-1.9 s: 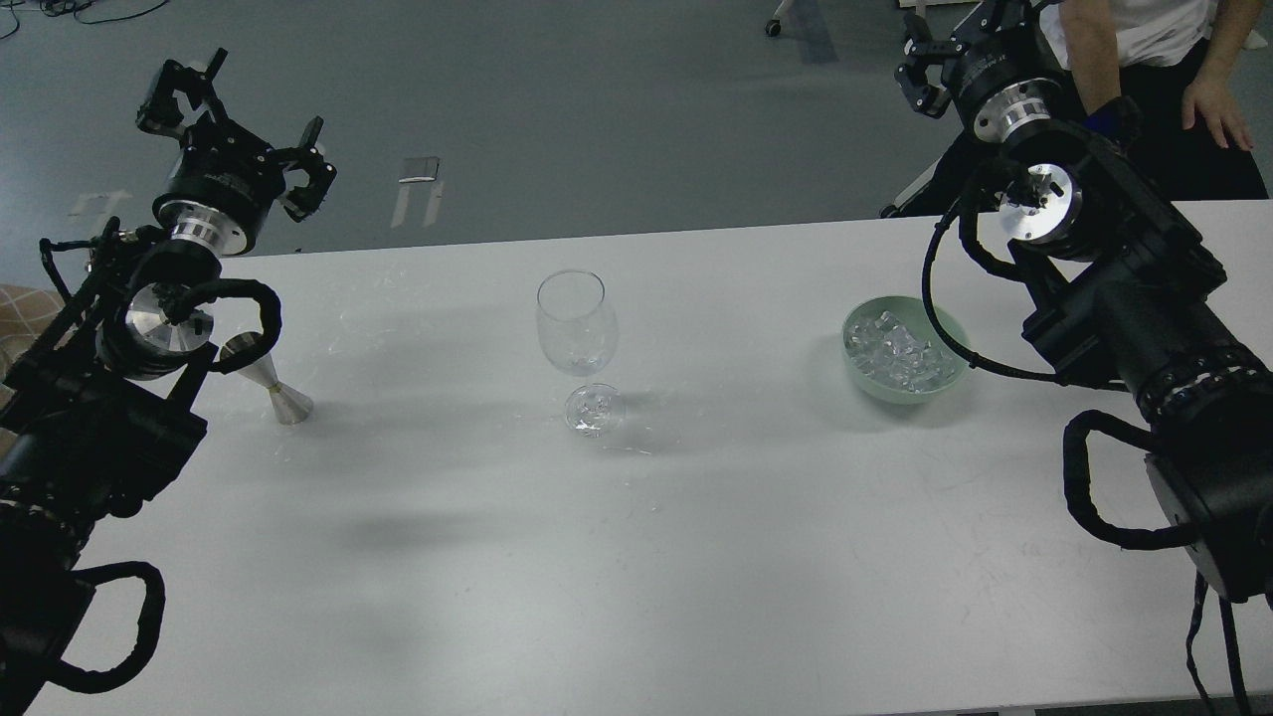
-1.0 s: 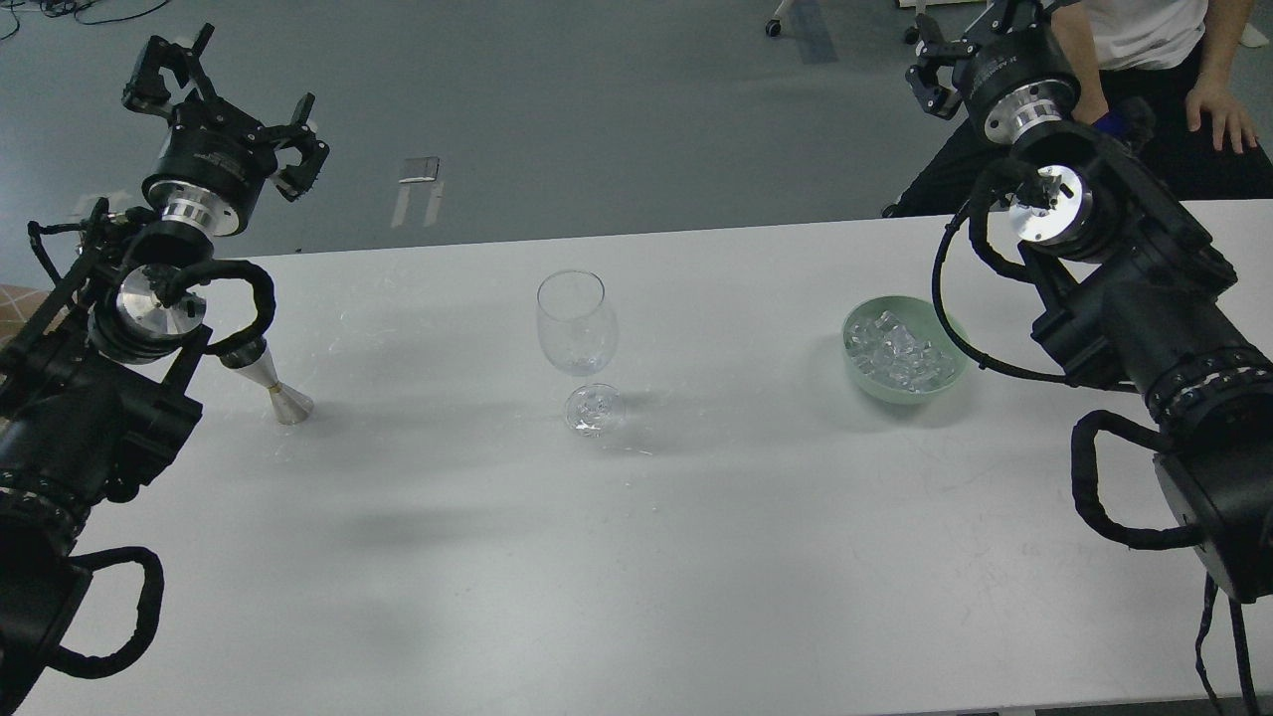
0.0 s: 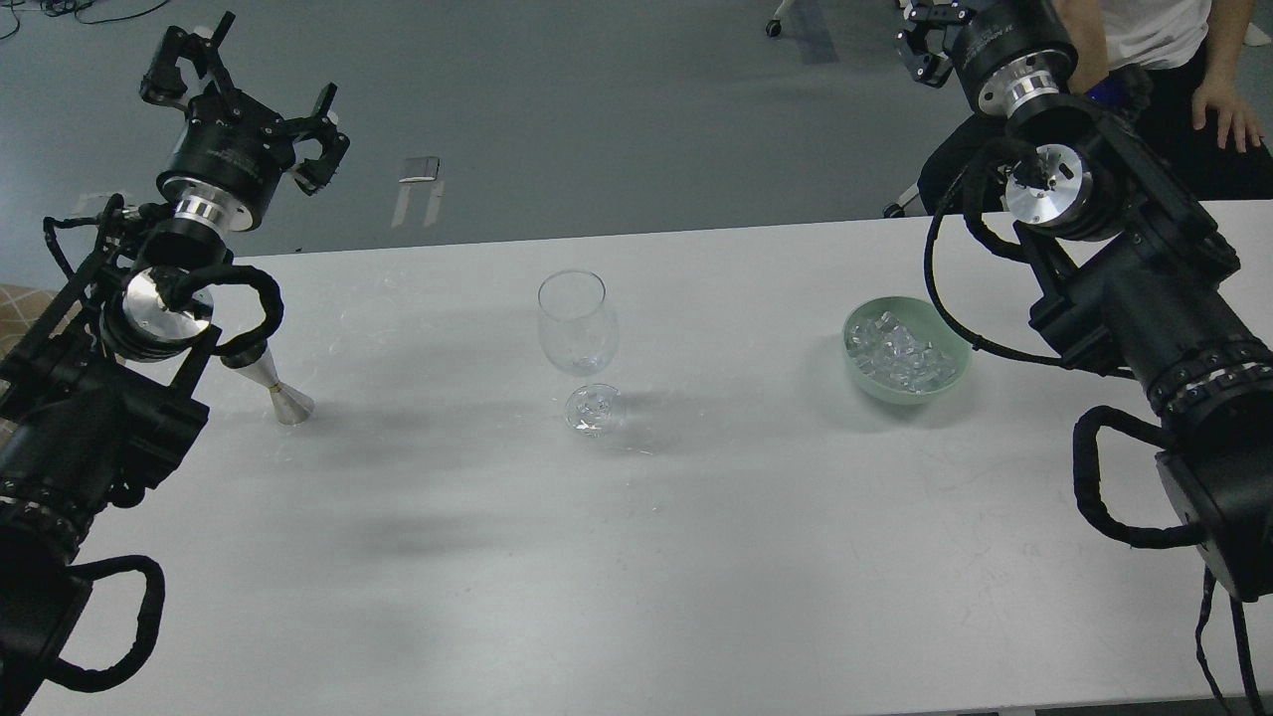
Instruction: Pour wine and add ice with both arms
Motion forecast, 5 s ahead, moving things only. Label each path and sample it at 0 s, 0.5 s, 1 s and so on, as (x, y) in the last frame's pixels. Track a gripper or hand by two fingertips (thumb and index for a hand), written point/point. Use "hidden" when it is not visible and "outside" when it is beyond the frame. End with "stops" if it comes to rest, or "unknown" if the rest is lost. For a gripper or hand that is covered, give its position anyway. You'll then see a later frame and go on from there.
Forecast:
human hand on the right: (1197, 127)/(1221, 147) (1197, 126)/(1223, 147) (1182, 119)/(1206, 144) (1173, 113)/(1192, 140) stops
robot's left gripper: (229, 21)/(324, 85) (154, 72)/(268, 130) (127, 253)/(236, 291) (108, 405)/(217, 420) (195, 409)/(276, 426) (229, 401)/(283, 408) (224, 393)/(279, 399) (232, 377)/(290, 384) (241, 366)/(291, 371) (247, 351)/(285, 354) (235, 339)/(262, 339)
robot's right gripper: outside outside outside/(906, 28) outside/(900, 60) outside/(907, 70) (990, 10)/(919, 87) (1003, 21)/(932, 96) (1005, 22)/(935, 97) (1006, 28)/(936, 102) stops

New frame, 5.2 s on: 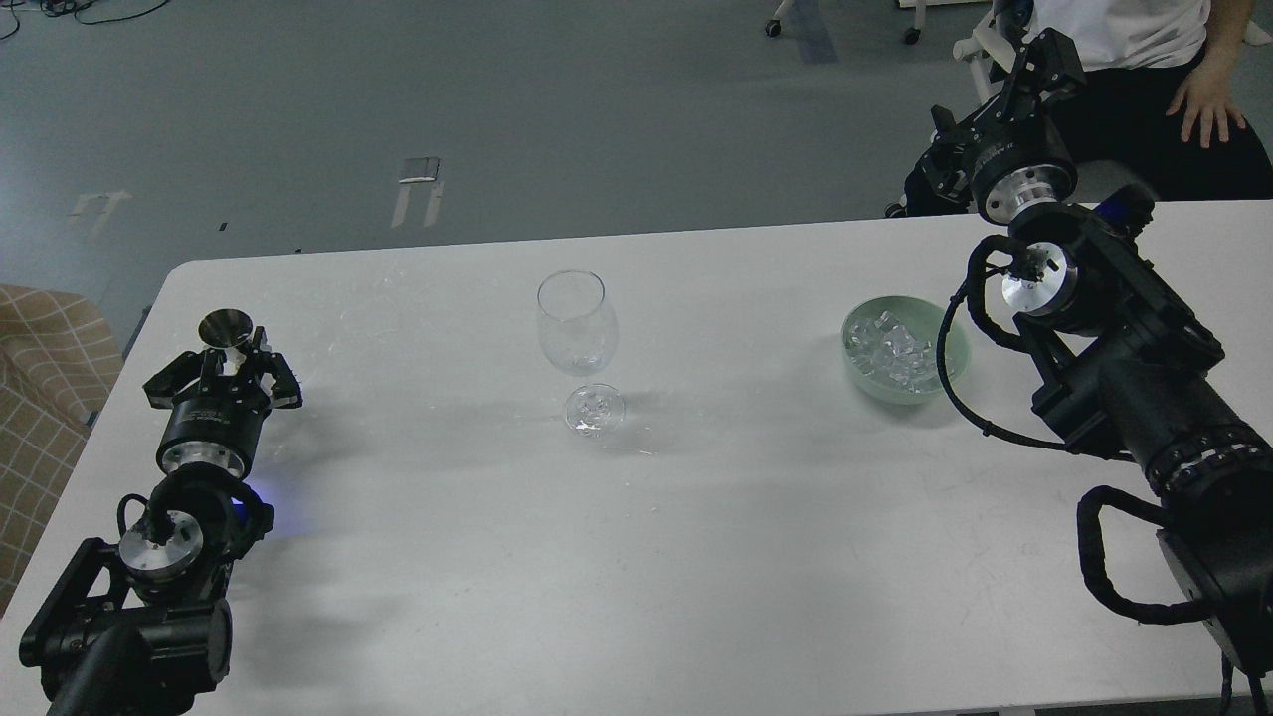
steel jigger: (243, 358) (244, 286) (251, 202) (312, 178) (414, 171) (457, 202) (468, 226) (479, 249) (485, 256) (507, 261) (513, 262)
robot's left gripper: (233, 331)/(253, 332) (240, 282)/(255, 283) (248, 176)/(265, 178) (327, 162)/(343, 166) (426, 159)/(441, 165) (471, 193)/(484, 201) (491, 213)/(502, 223) (486, 221)/(497, 232) (498, 229)/(507, 240) (511, 234)/(519, 245) (513, 222)/(519, 233)
robot's right gripper: (1009, 33)/(939, 107) (1012, 44)/(942, 117) (1029, 52)/(959, 124) (1033, 62)/(963, 133) (1035, 62)/(965, 133) (1040, 59)/(969, 130) stops

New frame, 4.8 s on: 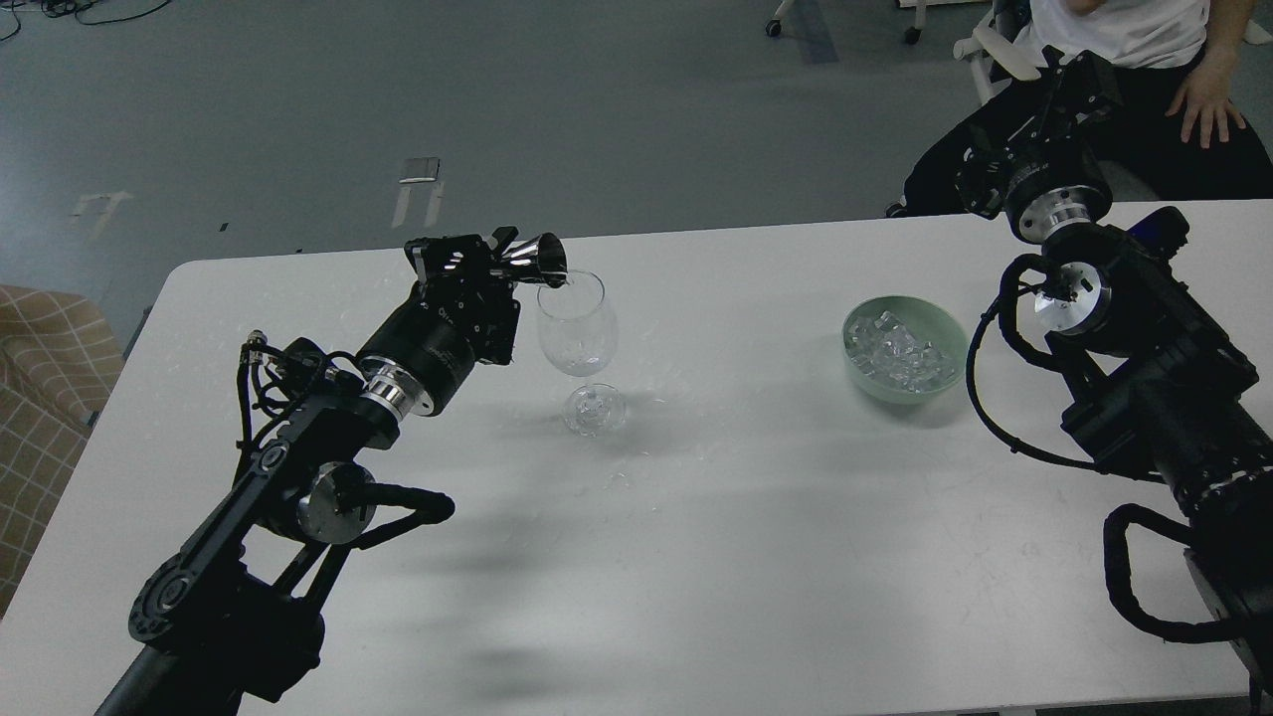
steel jigger: (507, 263) (520, 258) (491, 241) (407, 214) (323, 186) (242, 227) (254, 296) (287, 320) (306, 351) stops
robot's left gripper: (512, 230)/(518, 242) (529, 228)/(532, 239) (507, 204)/(508, 215) (510, 180)/(509, 191) (351, 105)/(362, 115) (241, 220)/(252, 221) (256, 287)/(264, 286) (285, 315)/(308, 312) (273, 314)/(315, 309) (258, 302)/(329, 297) (198, 213)/(290, 210)
robot's right gripper: (1046, 54)/(974, 126) (1047, 54)/(975, 125) (1052, 52)/(979, 124) (1059, 51)/(985, 123) (1075, 60)/(1001, 131) (1080, 60)/(1008, 132) (1106, 51)/(1034, 127) (1156, 35)/(1079, 113) stops

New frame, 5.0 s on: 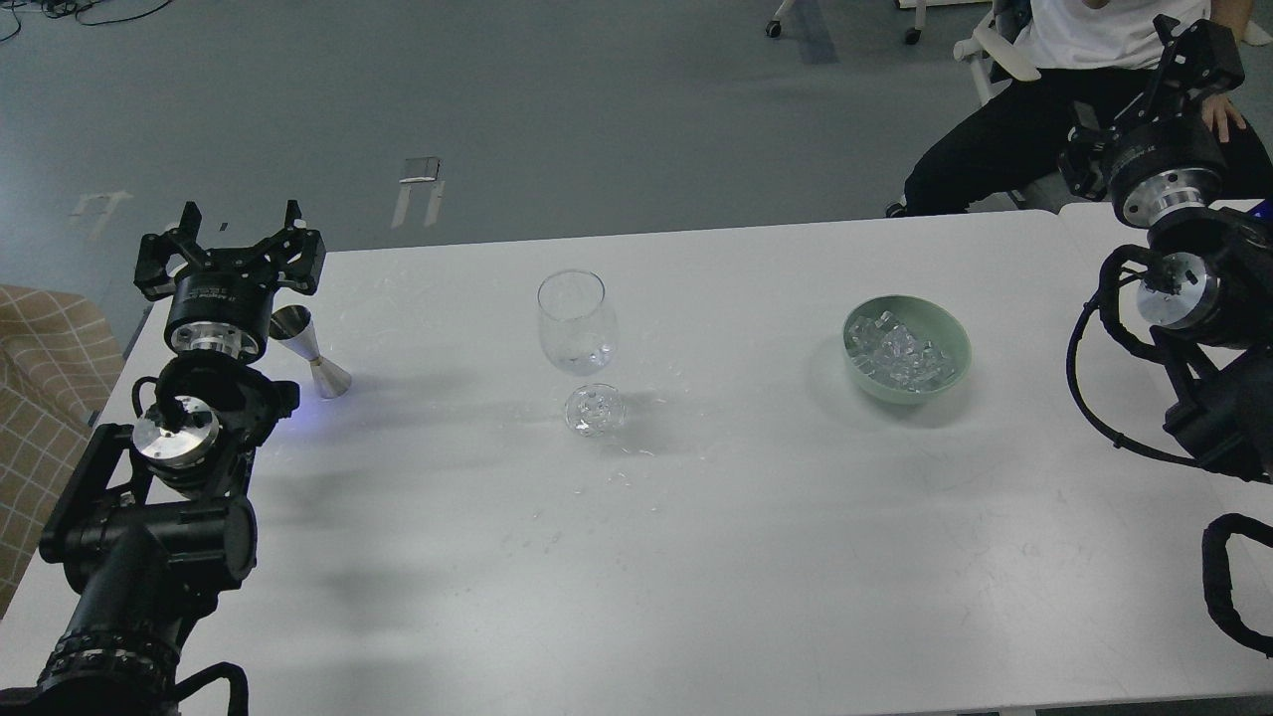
clear ice cube: (891, 338) (891, 338) (891, 338) (891, 338) (891, 338) (891, 342) (890, 344) (847, 232) (667, 188) (551, 234) (573, 262)
human hand on the left: outside outside outside outside outside (1142, 143)/(1132, 169) (1115, 179)/(1102, 199) outside outside outside outside
human hand on the right: (1170, 113)/(1186, 141) (1170, 113)/(1186, 141) (1170, 113)/(1186, 141) (1170, 113)/(1186, 141) (1170, 113)/(1186, 141) (1170, 115)/(1187, 143) (1198, 142)/(1229, 169) (1231, 180)/(1260, 198) outside outside outside
robot's left gripper: (196, 209)/(289, 207) (202, 71)/(304, 123) (179, 37)/(287, 93) (192, 71)/(298, 124) (201, 98)/(303, 149) (205, 110)/(307, 158) (205, 112)/(307, 158) (205, 111)/(308, 157) (171, 119)/(277, 163) (161, 128)/(268, 171) (166, 131)/(273, 173)
robot's right gripper: (1157, 24)/(1079, 103) outside/(988, 34) (905, 94)/(966, 102) (887, 286)/(929, 278) (883, 337)/(919, 326) (887, 342)/(912, 335) (887, 342)/(887, 342) (887, 194)/(888, 194) (639, 170)/(641, 169) (541, 233)/(545, 230) (572, 250)/(576, 247)

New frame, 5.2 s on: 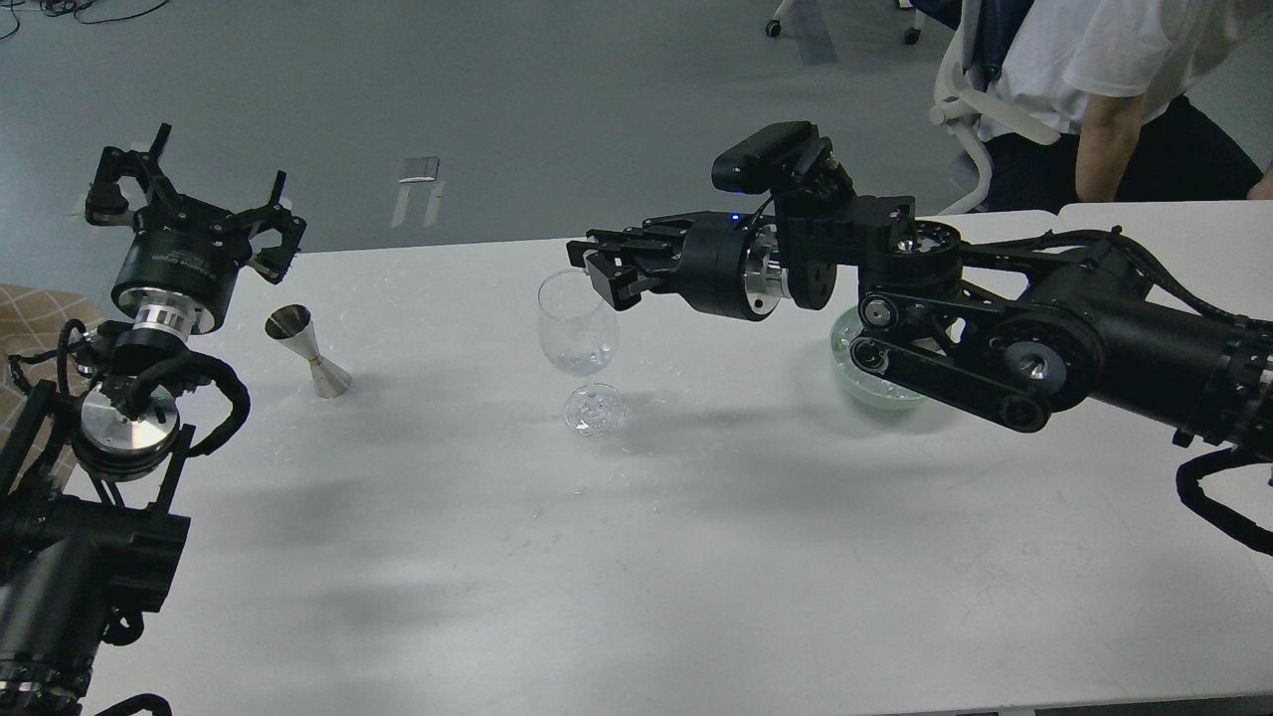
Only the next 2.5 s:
clear ice cube: (581, 273) (581, 278) (579, 358) stops
robot's left gripper: (167, 131)/(273, 173) (165, 130)/(272, 173) (167, 131)/(273, 173) (167, 119)/(274, 163) (171, 82)/(283, 134) (201, 84)/(310, 136)
robot's right gripper: (580, 257)/(584, 254) (570, 268)/(595, 252) (557, 267)/(613, 234) outside/(643, 48) outside outside/(948, 59)

